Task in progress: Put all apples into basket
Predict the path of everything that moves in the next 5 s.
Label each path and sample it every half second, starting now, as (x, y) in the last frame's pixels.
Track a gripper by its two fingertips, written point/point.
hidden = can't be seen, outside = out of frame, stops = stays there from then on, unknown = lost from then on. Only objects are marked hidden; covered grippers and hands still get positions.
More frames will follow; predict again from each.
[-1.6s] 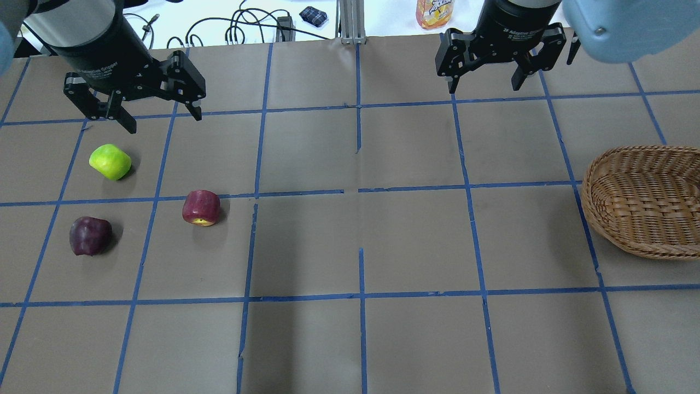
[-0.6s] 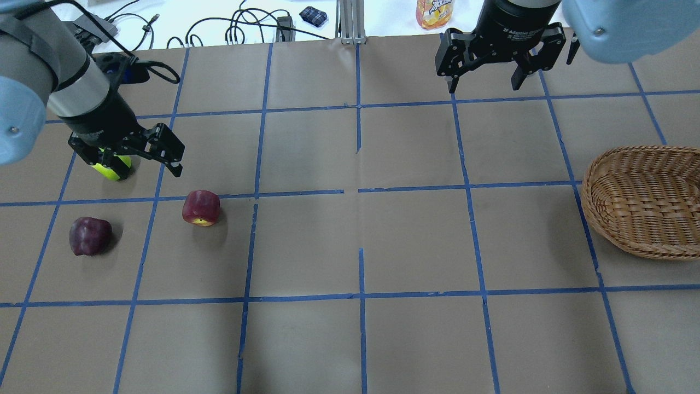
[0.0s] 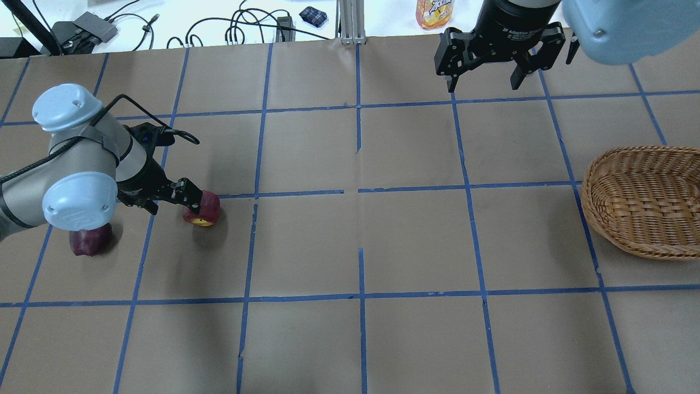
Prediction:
red apple: (201, 208) (201, 208) (201, 208) (200, 208) (204, 204) (219, 192) (248, 182) (329, 178) (354, 177) (363, 177) (371, 176)
robot's left gripper: (158, 209)/(197, 209) (178, 218)/(214, 216) (179, 210)/(214, 207) (183, 205)/(218, 201) (185, 212)/(220, 207) (183, 203)/(215, 198) (246, 184)/(275, 172) (328, 181)/(358, 168) (334, 169)/(369, 156) (240, 137)/(278, 132) (108, 169)/(150, 168)
robot's right gripper: (452, 87)/(510, 85) (452, 88)/(510, 86) (453, 103)/(511, 101) (454, 107)/(512, 105) (457, 109)/(515, 107) (458, 111)/(516, 107) (456, 111)/(513, 107) (455, 112)/(513, 109) (455, 112)/(512, 109) (454, 112)/(511, 108) (413, 118)/(464, 113)

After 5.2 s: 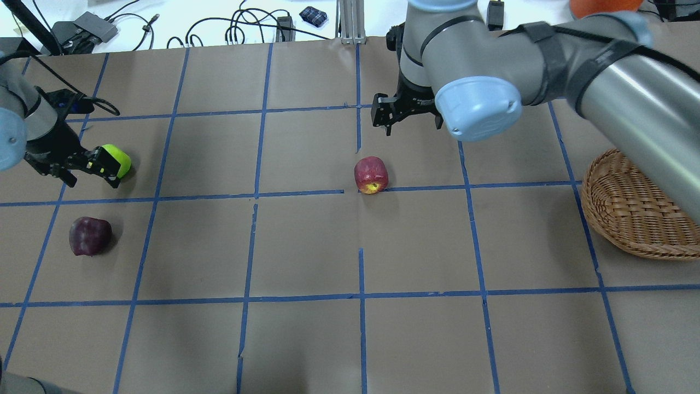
red apple: (372, 176) (372, 176) (373, 177) (372, 179) (366, 181) (368, 175) (391, 157) (499, 128) (627, 139) (697, 164) (695, 182)
dark purple apple: (91, 236) (91, 236) (93, 237) (94, 233) (126, 208) (186, 196) (246, 195) (307, 186) (343, 185) (352, 185) (349, 186)
robot's left gripper: (80, 183)/(120, 184) (67, 217)/(103, 219) (79, 229)/(114, 232) (84, 231)/(118, 234) (103, 203)/(136, 204) (193, 192)/(225, 189) (228, 197)/(259, 189) (300, 186)/(329, 172) (335, 191)/(365, 179) (304, 169)/(339, 155) (175, 145)/(213, 141)
robot's right gripper: (391, 130)/(437, 125) (365, 159)/(405, 153) (360, 175)/(397, 168) (359, 180)/(391, 174) (346, 184)/(382, 178) (347, 183)/(379, 178) (363, 158)/(397, 154) (479, 125)/(516, 122) (620, 137)/(659, 131) (687, 165)/outside (689, 178)/outside

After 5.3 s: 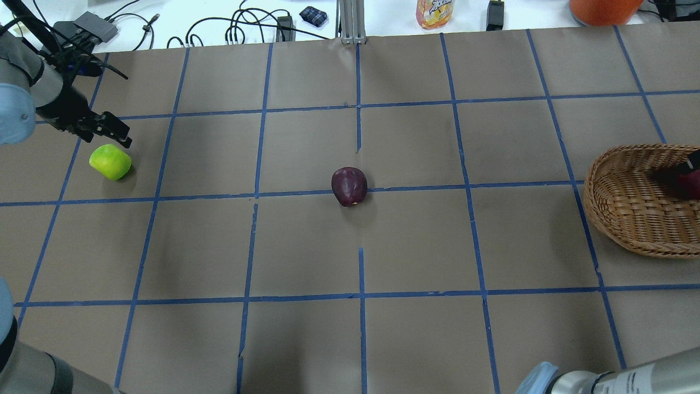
dark purple apple: (349, 186) (349, 186) (349, 186) (349, 186) (349, 188) (366, 178) (458, 143) (606, 156) (670, 182) (672, 192) (672, 192)
green apple: (110, 162) (110, 162) (110, 162) (110, 162) (102, 149) (195, 157) (283, 165) (335, 164) (353, 169) (338, 172) (341, 171)
robot's left gripper: (94, 138)/(130, 143) (70, 130)/(102, 141) (89, 145)/(118, 154) (101, 159)/(128, 168) (95, 148)/(122, 154) (182, 162)/(213, 156) (269, 172)/(301, 159) (319, 170)/(352, 160) (337, 175)/(373, 165) (273, 131)/(315, 123) (173, 136)/(228, 132)
robot's right gripper: (681, 169)/outside (557, 138)/(601, 139) (411, 144)/(452, 152) (335, 170)/(373, 176) (327, 186)/(364, 189) (342, 177)/(376, 179) (428, 139)/(464, 141) (578, 154)/(618, 151) (648, 182)/(687, 178) (656, 187)/(697, 182) (646, 172)/(691, 166)

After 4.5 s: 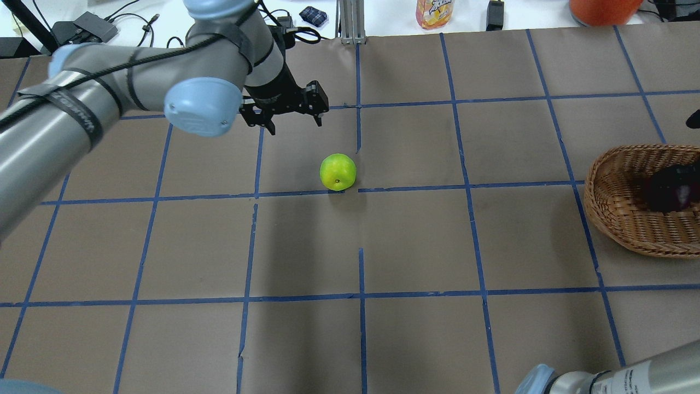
green apple: (338, 172) (341, 171) (344, 171) (345, 171) (345, 171) (345, 171) (346, 171) (356, 164) (435, 141) (567, 157) (632, 189)
robot's left gripper: (276, 132)/(318, 124) (176, 135)/(231, 132) (161, 117)/(217, 114) (158, 108)/(214, 105) (141, 104)/(197, 101) (143, 111)/(198, 108) stops
robot's right gripper: (656, 187)/(696, 182) (647, 173)/(693, 167) (546, 157)/(592, 157) (414, 138)/(457, 145) (340, 136)/(380, 141) (324, 162)/(363, 163) (330, 176)/(366, 173) (334, 174)/(367, 170) (402, 136)/(441, 136) (563, 159)/(608, 155) (612, 198)/(654, 193)

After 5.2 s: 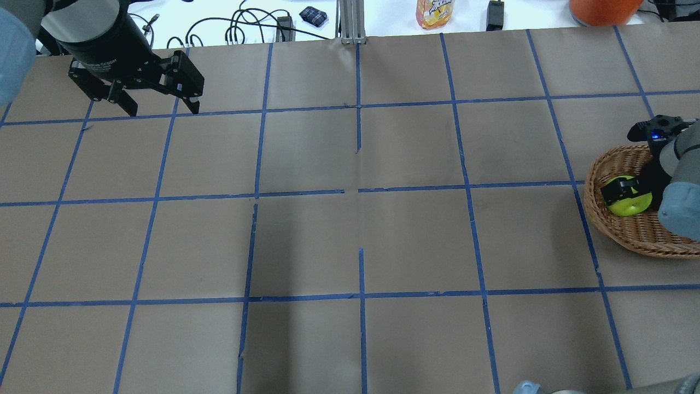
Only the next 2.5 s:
robot's left gripper: (139, 112)/(195, 109) (137, 113)/(194, 110) (119, 112)/(179, 111) (122, 120)/(180, 118) stops
robot's right gripper: (610, 200)/(654, 195) (637, 172)/(686, 167) (684, 144)/outside (591, 119)/(655, 123) (486, 109)/(548, 115) (479, 107)/(541, 112)

